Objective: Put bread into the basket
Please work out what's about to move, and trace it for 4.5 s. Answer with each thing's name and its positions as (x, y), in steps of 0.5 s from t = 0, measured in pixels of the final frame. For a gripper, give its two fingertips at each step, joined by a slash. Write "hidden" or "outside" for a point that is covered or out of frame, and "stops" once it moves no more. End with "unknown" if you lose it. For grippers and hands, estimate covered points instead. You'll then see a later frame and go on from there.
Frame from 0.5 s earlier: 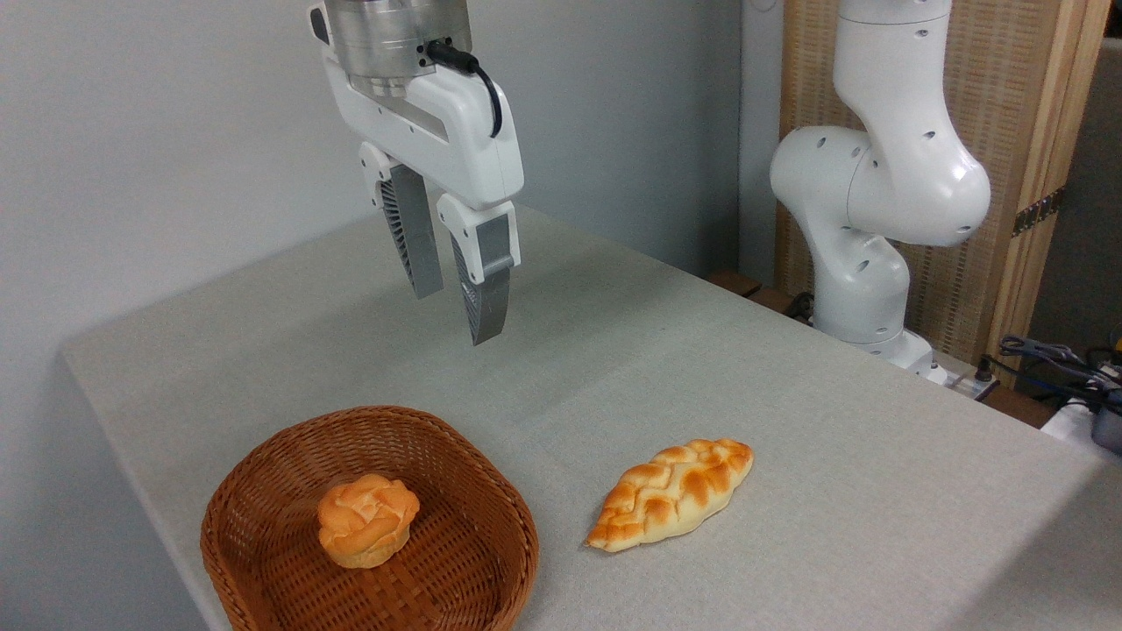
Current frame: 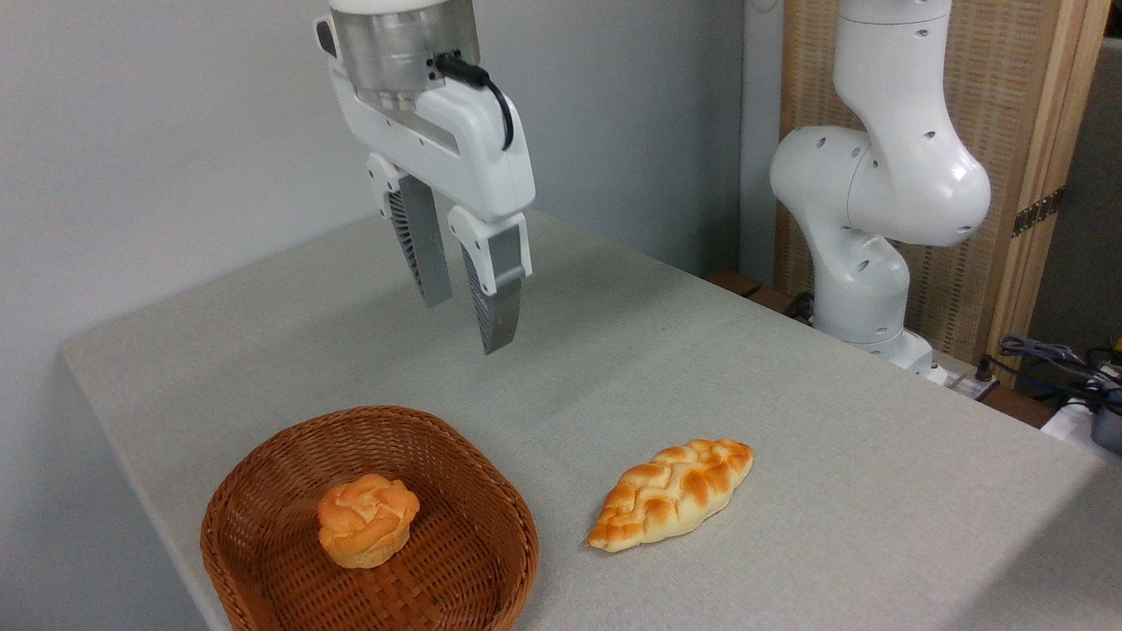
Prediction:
long braided bread loaf: (671, 494) (671, 494) (671, 494) (671, 494) (644, 472) (523, 409) (410, 503) (390, 562) (400, 584) (400, 585)
robot gripper: (438, 303)/(500, 347) (516, 362)/(579, 408) (594, 421)/(657, 468) (657, 470)/(717, 514) (645, 454)/(682, 483) (529, 391)/(564, 424) (424, 484)/(449, 521) (394, 521)/(425, 569) (390, 486)/(434, 549) (398, 447)/(445, 508)

